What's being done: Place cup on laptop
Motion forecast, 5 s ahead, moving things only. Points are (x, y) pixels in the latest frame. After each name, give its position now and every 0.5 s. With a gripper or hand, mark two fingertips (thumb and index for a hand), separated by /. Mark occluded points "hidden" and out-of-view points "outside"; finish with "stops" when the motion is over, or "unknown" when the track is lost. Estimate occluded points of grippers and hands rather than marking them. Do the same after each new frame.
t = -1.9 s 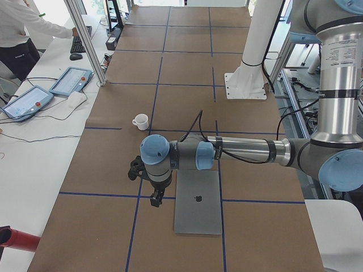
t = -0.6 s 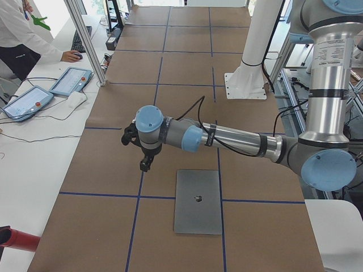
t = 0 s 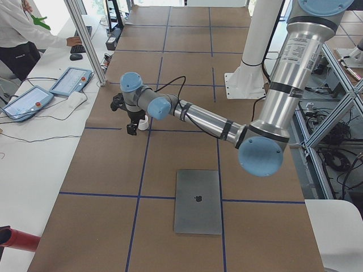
white cup: (141, 122) (141, 122) (141, 122) (141, 122) (142, 121) (147, 127) (162, 146) (178, 165) (191, 182) (196, 195) (194, 195)
black robot gripper: (132, 135)/(133, 131) (130, 132)/(132, 128) (129, 129)/(131, 125) (130, 126)/(131, 123) (131, 124)/(132, 122) (137, 129)/(137, 127) (151, 148)/(152, 146) (165, 168)/(166, 166) (177, 186)/(178, 184) (181, 199)/(182, 197) (179, 200)/(180, 198)
human hand on the right: (78, 39)/(83, 40) (77, 39)/(83, 41) (77, 40)/(83, 41) (77, 43)/(83, 45) (78, 49)/(82, 51) (78, 53)/(81, 55) stops

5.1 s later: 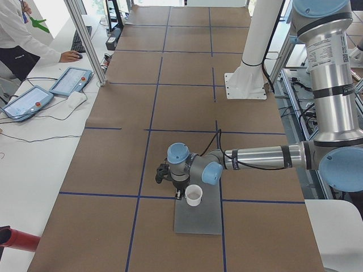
black robot gripper: (179, 199)/(179, 197) (180, 201)/(181, 198) (181, 201)/(181, 199) (180, 201)/(180, 198) (178, 199)/(179, 195) (175, 190)/(176, 186) (165, 172)/(166, 168) (146, 182)/(147, 178) (141, 190)/(143, 185) (150, 194)/(151, 189) (156, 197)/(158, 191)
human hand on the right: (77, 53)/(81, 56) (77, 38)/(81, 40) (77, 32)/(81, 34) (77, 31)/(81, 33) (77, 44)/(81, 46) (77, 53)/(81, 56) (77, 52)/(81, 54) (75, 46)/(80, 47) (75, 46)/(80, 47) (78, 52)/(82, 54) (79, 53)/(82, 56)

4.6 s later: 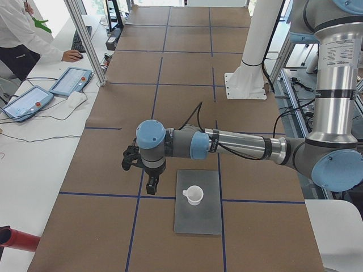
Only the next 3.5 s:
black robot gripper: (151, 194)/(153, 189) (157, 197)/(159, 192) (164, 200)/(164, 194) (170, 202)/(170, 197) stops
human hand on the right: (79, 53)/(83, 56) (78, 53)/(82, 56) (78, 53)/(82, 56) (78, 53)/(81, 56) (58, 35)/(62, 38) (37, 16)/(43, 21) (22, 6)/(27, 12) (12, 8)/(17, 13)

